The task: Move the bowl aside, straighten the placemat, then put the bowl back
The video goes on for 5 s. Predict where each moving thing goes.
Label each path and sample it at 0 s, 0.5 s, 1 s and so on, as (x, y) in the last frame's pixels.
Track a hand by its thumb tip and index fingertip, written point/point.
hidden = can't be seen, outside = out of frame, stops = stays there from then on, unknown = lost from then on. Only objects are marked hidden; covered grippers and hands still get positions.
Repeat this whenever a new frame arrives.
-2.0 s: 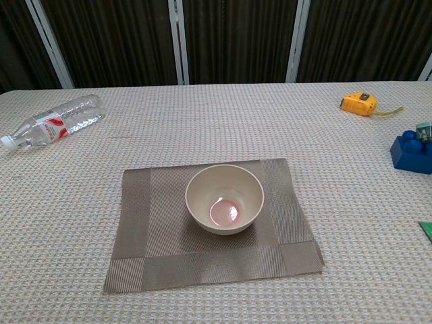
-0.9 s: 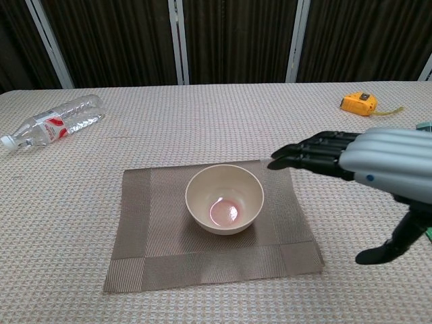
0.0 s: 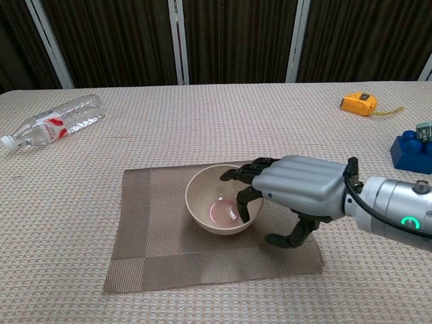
beige bowl: (224, 199) (227, 192) (275, 117) (331, 105) (340, 126) stops
left robot hand: outside outside outside outside outside outside (0, 243)/(25, 207) (72, 291)/(92, 264) (99, 289)/(117, 267) (102, 291)/(120, 271) (104, 291)/(122, 274)
right robot hand: (267, 238)/(246, 220) (252, 211)/(246, 199) (292, 124)/(290, 109) (340, 112)/(337, 94) (359, 136)/(349, 91) (427, 114)/(420, 24) outside outside outside outside outside

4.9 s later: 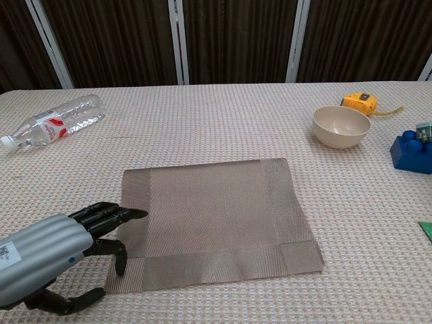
brown woven placemat: (211, 225) (211, 225) (211, 224) (211, 224) (213, 223) (211, 192) (201, 187) (196, 184) (200, 193) stops
left robot hand: (103, 292)/(120, 273) (111, 291)/(128, 276) (112, 282)/(125, 275) (113, 275)/(119, 277) (133, 214)/(140, 214) (142, 88)/(147, 82) (103, 99)/(102, 60) (49, 100)/(44, 35) outside outside outside
right robot hand: outside outside outside outside outside outside outside outside (415, 184)/(360, 117) (341, 235)/(296, 185) (322, 243)/(285, 203)

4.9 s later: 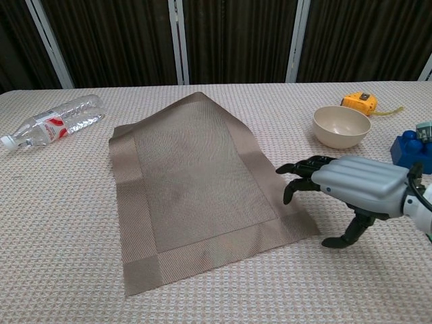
brown woven placemat: (200, 193) (200, 193) (200, 192) (199, 192) (198, 198) (264, 232) (314, 228) (320, 217) stops
left robot hand: outside outside outside outside outside outside outside outside outside (111, 179)/(147, 128) (136, 198)/(171, 156)
right robot hand: (324, 243)/(286, 202) (315, 244)/(281, 206) (309, 232)/(281, 200) (304, 224)/(293, 212) (301, 224)/(298, 218) (401, 246)/(397, 240) (431, 186)/(429, 178) (431, 169)/(391, 123) outside outside outside

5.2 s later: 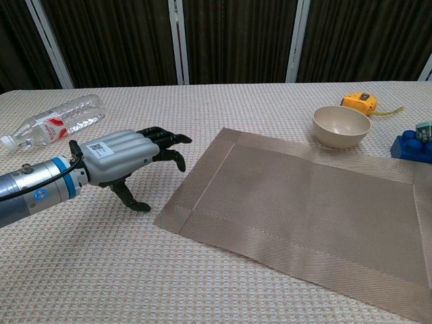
brown woven placemat: (320, 215) (323, 215) (326, 215) (326, 215) (325, 215) (325, 215) (320, 216) (288, 223) (257, 239) (236, 248) (227, 252)
left robot hand: (149, 208)/(183, 169) (165, 211)/(198, 178) (176, 200)/(200, 183) (172, 214)/(198, 195) (172, 220)/(197, 200) (175, 213)/(195, 197) (174, 206)/(180, 200) (137, 217)/(144, 210) (91, 259)/(102, 251) (64, 292)/(83, 278) (40, 306)/(91, 265)

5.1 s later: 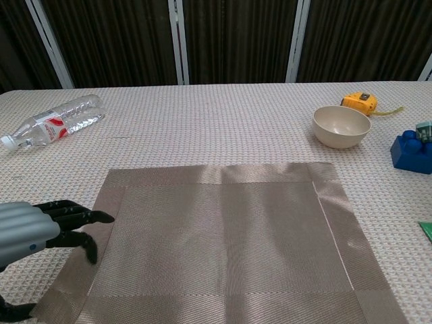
beige bowl: (342, 126) (342, 126) (342, 126) (342, 126) (341, 126) (340, 120) (332, 109) (291, 138) (235, 195) (222, 209) (226, 213)
left robot hand: (36, 308)/(93, 262) (0, 196)/(55, 124) outside outside outside outside outside outside outside outside outside
right robot hand: outside outside outside (391, 146)/(367, 106) (355, 146)/(344, 122) (343, 140)/(343, 128) (337, 133)/(339, 120) (310, 170)/(311, 157) (265, 228)/(264, 217) (256, 242)/(222, 211) (304, 216)/(233, 144)

